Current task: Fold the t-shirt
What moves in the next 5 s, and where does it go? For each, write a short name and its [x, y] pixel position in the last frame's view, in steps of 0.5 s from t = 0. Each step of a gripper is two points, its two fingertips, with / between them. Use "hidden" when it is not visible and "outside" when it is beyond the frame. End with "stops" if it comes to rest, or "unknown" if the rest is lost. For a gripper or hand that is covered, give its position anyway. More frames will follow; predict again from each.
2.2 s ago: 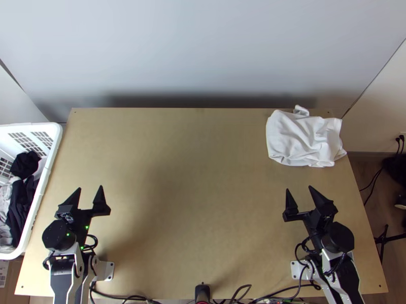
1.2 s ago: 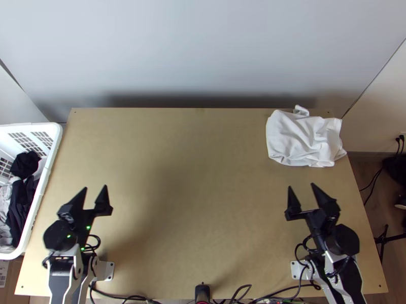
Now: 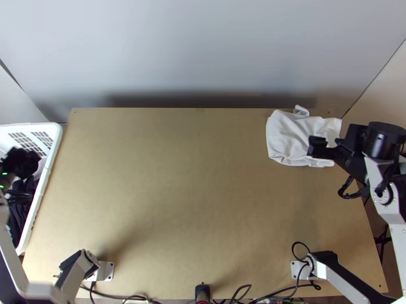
dark navy t-shirt: [20, 208] [20, 208] [20, 208] [20, 208] [21, 206] [18, 192] [54, 157] [106, 150] [150, 183] [161, 192] [163, 194]
robot's left gripper: [6, 173]/[24, 153] outside [8, 225]/[19, 206] [17, 212]/[29, 196] [24, 211]/[27, 207] [13, 180]/[13, 179] [17, 126]/[17, 125] [106, 143]/[106, 143] [167, 191]/[168, 191] [176, 200]/[181, 204] [131, 163]/[141, 162]
robot's right gripper: [306, 136]/[334, 139] [289, 154]/[315, 151] [285, 165]/[309, 159] [286, 171]/[311, 164] [290, 173]/[315, 166] [291, 174]/[316, 168] [292, 176]/[317, 169] [292, 177]/[317, 170] [287, 184]/[311, 178] [278, 177]/[301, 171] [261, 186]/[281, 175]

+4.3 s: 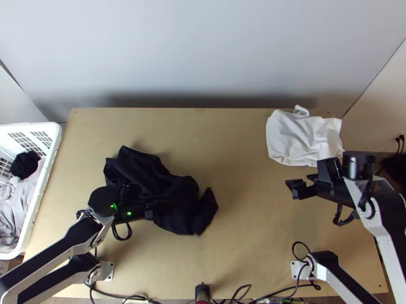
dark navy t-shirt: [160, 192] [162, 193] [164, 194] [164, 194] [164, 194] [164, 194] [164, 194] [164, 194] [176, 185] [187, 175] [198, 166]
robot's left gripper: [177, 203]/[183, 207] [153, 173]/[160, 174] [111, 166]/[127, 165] [102, 168]/[121, 170] [98, 170]/[117, 171] [96, 170]/[115, 170] [96, 169]/[115, 169] [96, 169]/[115, 169] stops
robot's right gripper: [282, 182]/[305, 176] [268, 179]/[290, 170] [252, 197]/[270, 181] [240, 212]/[254, 191] [203, 213]/[211, 187] [182, 201]/[191, 178] [185, 214]/[196, 194] [184, 196]/[186, 193] [198, 148]/[199, 147] [225, 128]/[227, 127] [241, 115]/[243, 114]

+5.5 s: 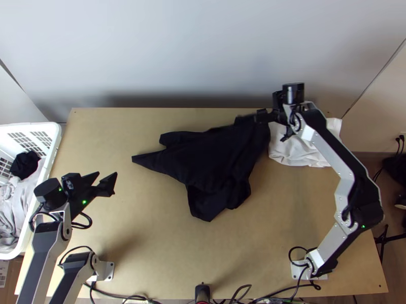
dark navy t-shirt: [211, 163] [211, 164] [210, 166] [210, 166] [206, 163] [207, 169] [211, 181] [215, 193] stops
robot's left gripper: [100, 174]/[119, 175] [102, 176]/[121, 177] [102, 176]/[121, 177] [103, 176]/[121, 177] [106, 177]/[124, 179] [108, 180]/[126, 182] [109, 182]/[128, 183] [113, 180]/[132, 181] stops
robot's right gripper: [258, 112]/[276, 108] [238, 149]/[259, 142] [221, 197]/[239, 186] [226, 192]/[228, 191] [220, 154]/[221, 154] [204, 153]/[204, 153] [201, 155]/[201, 155] [235, 128]/[235, 128] [255, 131]/[274, 127] [236, 182]/[249, 168] [233, 213]/[233, 192]

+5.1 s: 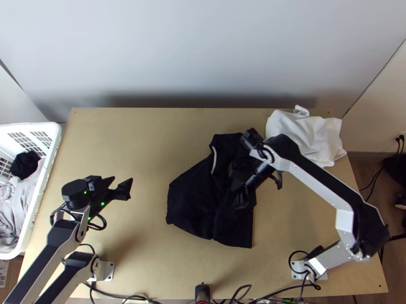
dark navy t-shirt: [216, 194] [216, 194] [216, 194] [216, 194] [216, 190] [216, 180] [223, 169] [228, 164] stops
robot's left gripper: [115, 178]/[134, 180] [115, 178]/[134, 180] [116, 178]/[134, 180] [116, 178]/[134, 180] [116, 178]/[134, 180] [116, 178]/[135, 180] [120, 180]/[139, 182] [134, 190]/[151, 191] [155, 188]/[169, 189] [167, 187]/[180, 186] [176, 182]/[189, 181]
robot's right gripper: [230, 212]/[230, 191] [220, 202]/[220, 184] [215, 192]/[216, 174] [217, 192]/[218, 188] [204, 148]/[205, 147] [208, 109]/[208, 108] [240, 68]/[240, 68] [253, 69]/[253, 69] [251, 79]/[251, 79] [252, 83]/[252, 83] [251, 84]/[251, 84]

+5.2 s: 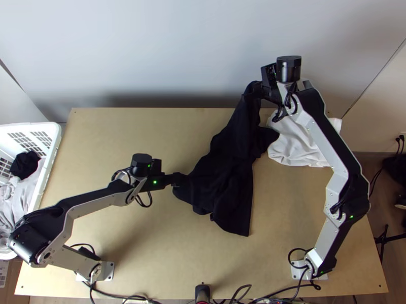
dark navy t-shirt: [228, 167] [228, 167] [229, 166] [231, 157] [235, 139] [239, 120] [220, 174] [200, 205] [194, 211] stops
robot's left gripper: [178, 181]/[191, 181] [173, 182]/[187, 183] [180, 186]/[187, 187] [182, 164]/[182, 164] [149, 107]/[149, 107] [96, 101]/[96, 101] [86, 153]/[86, 153] [127, 177]/[127, 177] [145, 166]/[145, 166] stops
robot's right gripper: [252, 84]/[252, 84] [253, 83]/[253, 83] [254, 83]/[254, 83] [261, 70]/[262, 70] [291, 48]/[292, 48] [344, 36]/[344, 36] [327, 120]/[328, 120] [263, 176]/[263, 176] [252, 151]/[260, 149] [253, 140]/[271, 139] [229, 183]/[247, 183]

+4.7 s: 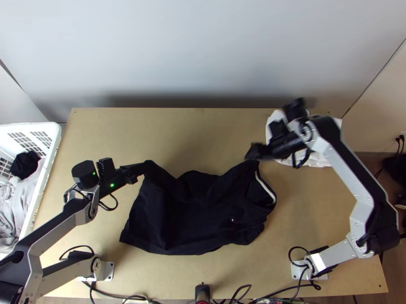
dark navy t-shirt: [194, 211] [194, 211] [194, 211] [195, 206] [197, 195] [201, 169] [211, 173] [193, 208] [189, 222] [186, 220] [188, 216]
robot's left gripper: [147, 166]/[147, 166] [147, 165]/[147, 165] [147, 164]/[147, 164] [146, 164]/[146, 164] [138, 153]/[138, 153] [101, 125]/[101, 125] [79, 166]/[79, 166] [56, 208]/[56, 208] [69, 213]/[69, 213] [101, 177]/[101, 177] [146, 159]/[146, 159]
robot's right gripper: [242, 160]/[260, 161] [226, 186]/[242, 185] [227, 176]/[243, 175] [224, 175]/[236, 173] [236, 146]/[236, 146] [277, 114]/[278, 114] [309, 132]/[309, 132] [330, 160]/[330, 160] [306, 186]/[306, 185] [255, 188]/[255, 187] [236, 167]/[236, 167]

